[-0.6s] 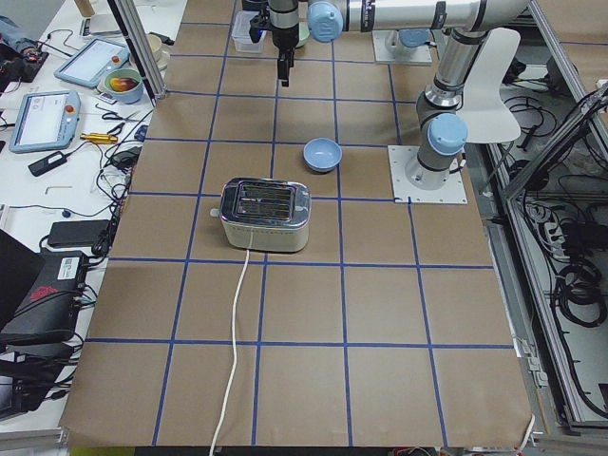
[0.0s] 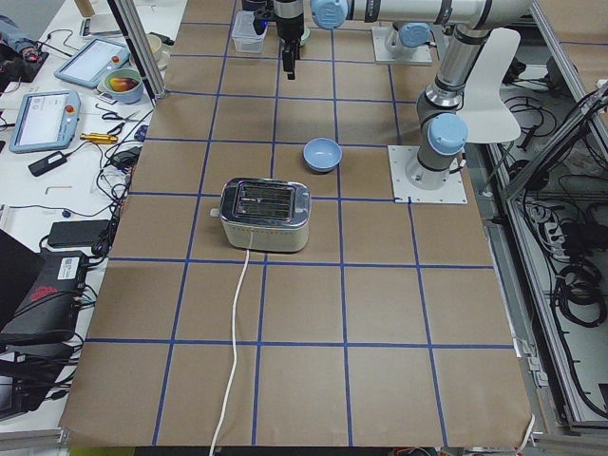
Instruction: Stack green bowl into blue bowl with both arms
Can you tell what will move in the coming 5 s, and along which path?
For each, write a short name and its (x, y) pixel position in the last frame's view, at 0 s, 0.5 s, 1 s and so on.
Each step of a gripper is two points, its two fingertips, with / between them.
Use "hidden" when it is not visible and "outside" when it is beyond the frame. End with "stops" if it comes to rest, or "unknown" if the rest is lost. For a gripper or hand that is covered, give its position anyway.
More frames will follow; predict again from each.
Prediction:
blue bowl: (322, 155) (322, 155) (322, 155) (322, 155) (316, 148) (295, 124) (273, 100) (267, 93) stops
right gripper: (292, 79)/(288, 72) (302, 108)/(299, 101) (313, 136)/(309, 130) (318, 147)/(315, 142) (313, 142)/(311, 139) (292, 116)/(290, 114) (271, 91)/(269, 88) (264, 85)/(262, 81) (262, 86)/(260, 81) (261, 87)/(259, 82) (267, 87)/(265, 81)
left gripper: outside outside outside outside (289, 21)/(287, 16) (292, 24)/(290, 19) (295, 27)/(293, 23) (292, 30)/(290, 26) (287, 33)/(286, 30) (283, 37)/(281, 34) (276, 48)/(274, 45)

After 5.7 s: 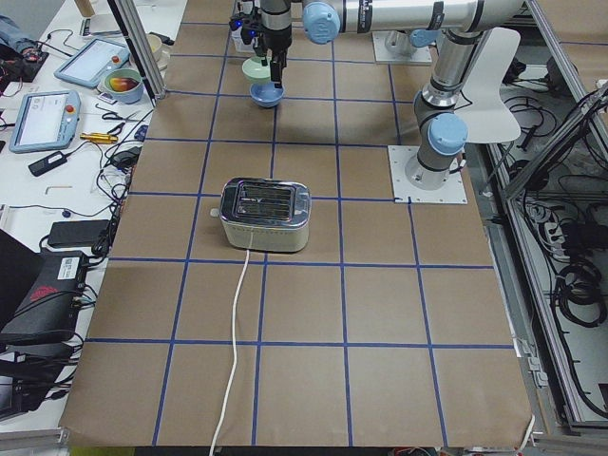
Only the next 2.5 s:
green bowl: (257, 70) (262, 79) (266, 88) stops
left gripper: (265, 66)/(263, 63) (265, 72)/(263, 68) (265, 78)/(263, 74) (268, 62)/(266, 57) (269, 54)/(267, 49) (269, 51)/(267, 47)

